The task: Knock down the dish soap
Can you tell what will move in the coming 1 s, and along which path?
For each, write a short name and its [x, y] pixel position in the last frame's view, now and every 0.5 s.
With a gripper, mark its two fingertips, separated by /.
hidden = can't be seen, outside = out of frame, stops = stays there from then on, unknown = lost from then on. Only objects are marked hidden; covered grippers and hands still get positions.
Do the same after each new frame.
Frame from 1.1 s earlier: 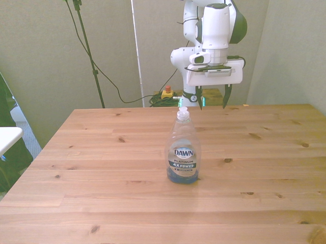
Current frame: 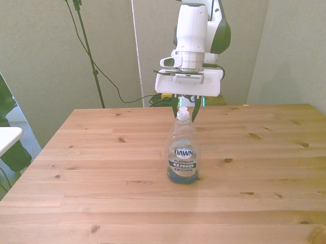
clear Dawn dish soap bottle: [183, 149] [183, 149] [183, 165]
robot gripper: [177, 120]/[193, 122] [175, 136]/[180, 137] [183, 149]/[188, 149]

